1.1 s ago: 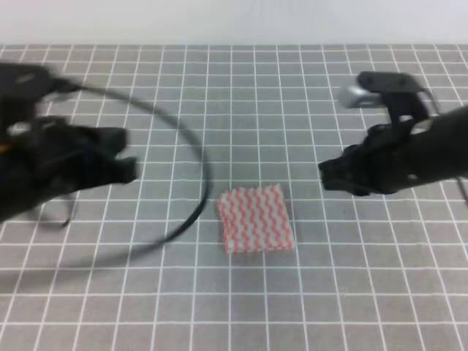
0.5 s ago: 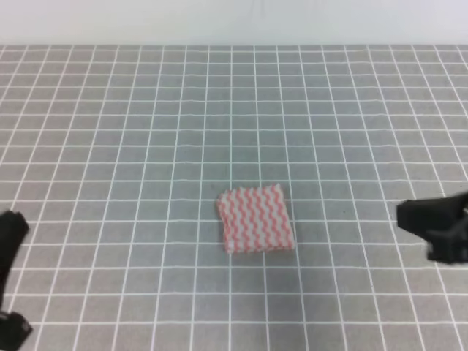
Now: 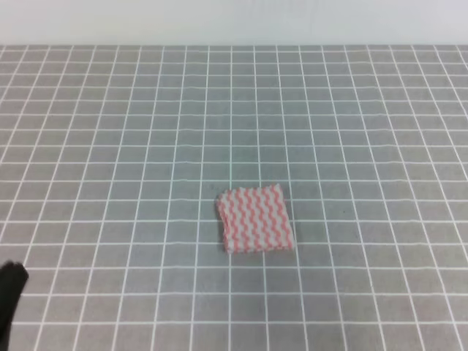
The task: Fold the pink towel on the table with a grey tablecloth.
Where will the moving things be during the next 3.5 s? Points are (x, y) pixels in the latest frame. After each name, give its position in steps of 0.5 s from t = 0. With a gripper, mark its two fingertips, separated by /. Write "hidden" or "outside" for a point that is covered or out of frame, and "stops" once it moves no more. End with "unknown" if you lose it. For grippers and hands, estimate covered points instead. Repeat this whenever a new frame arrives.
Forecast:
left gripper: (13, 263)/(25, 271) (33, 292)/(43, 298) (33, 292)/(43, 298) (33, 292)/(43, 298) (33, 292)/(43, 298) (25, 290)/(36, 296) (7, 284)/(17, 291) outside

